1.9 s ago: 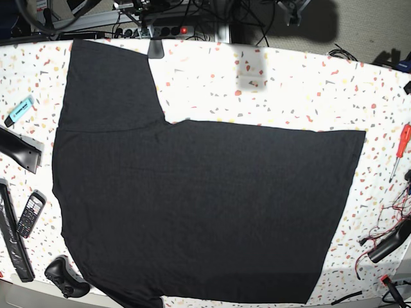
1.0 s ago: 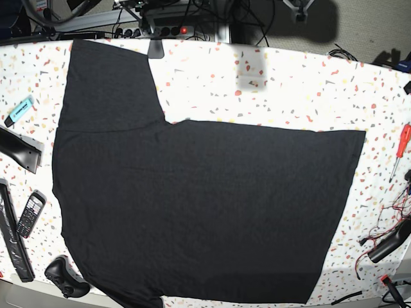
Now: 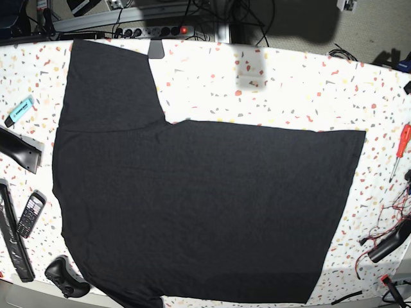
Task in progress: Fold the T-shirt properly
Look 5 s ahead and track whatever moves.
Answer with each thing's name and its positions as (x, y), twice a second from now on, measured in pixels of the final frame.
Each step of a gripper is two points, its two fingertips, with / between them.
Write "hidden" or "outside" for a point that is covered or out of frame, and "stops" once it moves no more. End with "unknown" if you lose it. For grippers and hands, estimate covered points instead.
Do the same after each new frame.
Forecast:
robot's left gripper: outside (368, 40)/(359, 34) (384, 126)/(372, 113) (366, 149)/(359, 135) (348, 160)/(342, 146) (345, 147)/(344, 147) (346, 144)/(346, 144) (339, 144)/(339, 143) stops
robot's right gripper: outside (122, 16)/(122, 16) (105, 45)/(101, 48) (99, 48)/(91, 54) (94, 47)/(86, 53) (91, 48)/(83, 54) (83, 69)/(66, 83) (59, 72)/(46, 86) (66, 73)/(55, 87) (87, 83)/(76, 98) (98, 92)/(93, 97)

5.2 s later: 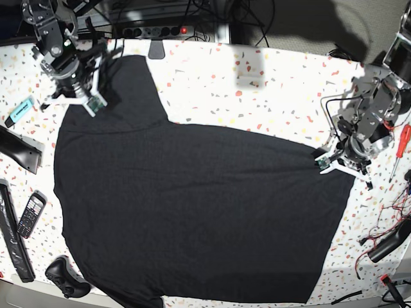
black T-shirt: (189, 201) (193, 188) (195, 165) (195, 153) (196, 161) (195, 179) (192, 188) (191, 192) (191, 192) (191, 192) (192, 180)
robot's left gripper: (337, 144)/(337, 143) (341, 114)/(340, 113) (346, 82)/(345, 82) (355, 65)/(355, 65) (356, 96)/(355, 95) (351, 138)/(350, 137) (362, 155)/(361, 155) (365, 168)/(365, 167) (369, 175)/(359, 170) (345, 160)/(345, 160) (341, 142)/(341, 142)
robot's right gripper: (91, 102)/(90, 102) (85, 71)/(84, 72) (61, 35)/(61, 36) (58, 24)/(58, 24) (54, 89)/(53, 90) (52, 135)/(51, 135) (55, 147)/(55, 147) (52, 155)/(51, 155) (55, 155)/(46, 158) (73, 146)/(73, 146) (78, 119)/(77, 119)

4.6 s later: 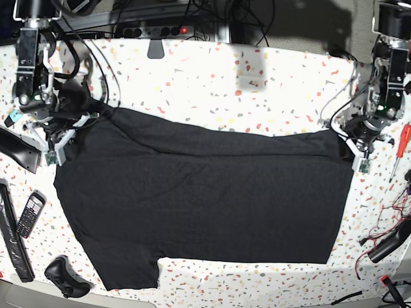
black T-shirt: (191, 192) (193, 177) (188, 150) (183, 129) stops
robot's left gripper: (347, 159)/(347, 159) (343, 133)/(343, 133) (344, 97)/(344, 97) (353, 87)/(353, 87) (379, 170)/(367, 167) (355, 207)/(346, 207) (330, 202)/(321, 203) (313, 199)/(312, 199) (312, 194)/(312, 194) stops
robot's right gripper: (74, 145)/(73, 145) (75, 113)/(75, 113) (44, 73)/(44, 73) (31, 69)/(31, 69) (36, 124)/(28, 124) (42, 127)/(35, 127) (42, 126)/(35, 126) (35, 148)/(28, 148) (57, 203)/(44, 202) (54, 193)/(43, 192) (59, 173)/(51, 172)

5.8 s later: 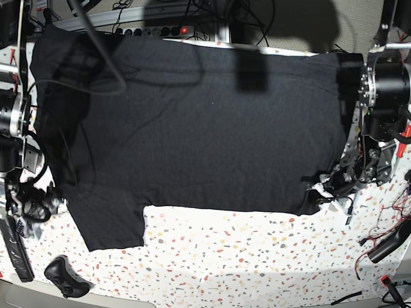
black T-shirt: (184, 127) (184, 127) (184, 127) (187, 122) (189, 117) (191, 111) (188, 104) (185, 98) stops
robot's left gripper: (313, 191)/(312, 191) (312, 191)/(312, 191) (312, 193)/(311, 193) (311, 191)/(310, 191) (340, 221)/(339, 221) (369, 192)/(368, 192) (374, 150)/(373, 150) (379, 137)/(366, 136) (380, 141)/(367, 140) (364, 146)/(352, 146) (362, 147)/(350, 147)
robot's right gripper: (60, 194)/(47, 194) (60, 172)/(47, 172) (61, 176)/(61, 176) (58, 176)/(58, 177) (37, 177)/(36, 177) (26, 157)/(26, 157) (28, 130)/(27, 130) (33, 136)/(19, 136) (84, 187)/(70, 188) (79, 186)/(67, 185) (80, 171)/(70, 169)

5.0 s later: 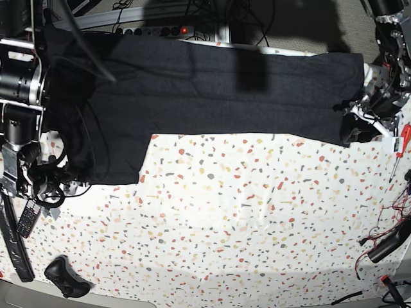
black T-shirt: (185, 96) (187, 94) (189, 92) (191, 90) (191, 90) (191, 90) (191, 90) (192, 90) (197, 85) stops
robot's left gripper: (362, 147)/(350, 147) (362, 146)/(350, 147) (362, 146)/(350, 146) (363, 143)/(350, 143) (363, 143)/(350, 143) (363, 143)/(350, 143) (363, 143)/(350, 143) (363, 143)/(350, 143) (363, 143)/(350, 142) (363, 143)/(350, 142) (362, 131)/(349, 129)
robot's right gripper: (80, 171)/(70, 169) (79, 179)/(79, 180) (109, 148)/(109, 148) (139, 93)/(139, 93) (138, 107)/(125, 117) (154, 105)/(143, 115) (141, 104)/(131, 113) (136, 110)/(136, 111) (153, 75)/(152, 75) (160, 68)/(150, 81) (140, 75)/(128, 84)

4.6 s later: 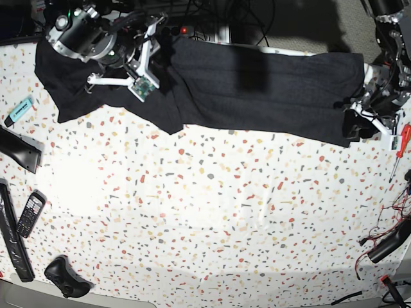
black T-shirt: (198, 85) (198, 85) (198, 98) (198, 107) (199, 112) (200, 112) (199, 113) (199, 114) (185, 113) (164, 113) (146, 112)
robot's left gripper: (363, 143)/(350, 142) (361, 123)/(348, 120) (328, 115)/(315, 110) (332, 142)/(320, 139) (374, 127)/(363, 126) (357, 107)/(348, 109) (344, 129)/(338, 135) (345, 138)/(344, 138) (324, 142)/(323, 142) (196, 143)/(195, 143) (130, 138)/(119, 128)
robot's right gripper: (160, 69)/(149, 82) (131, 74)/(119, 82) (118, 73)/(107, 77) (110, 111)/(99, 114) (100, 115)/(90, 117) (107, 122)/(96, 126) (107, 122)/(96, 126) (107, 121)/(96, 126) (107, 121)/(96, 126) (106, 123)/(96, 127) (106, 125)/(96, 129)

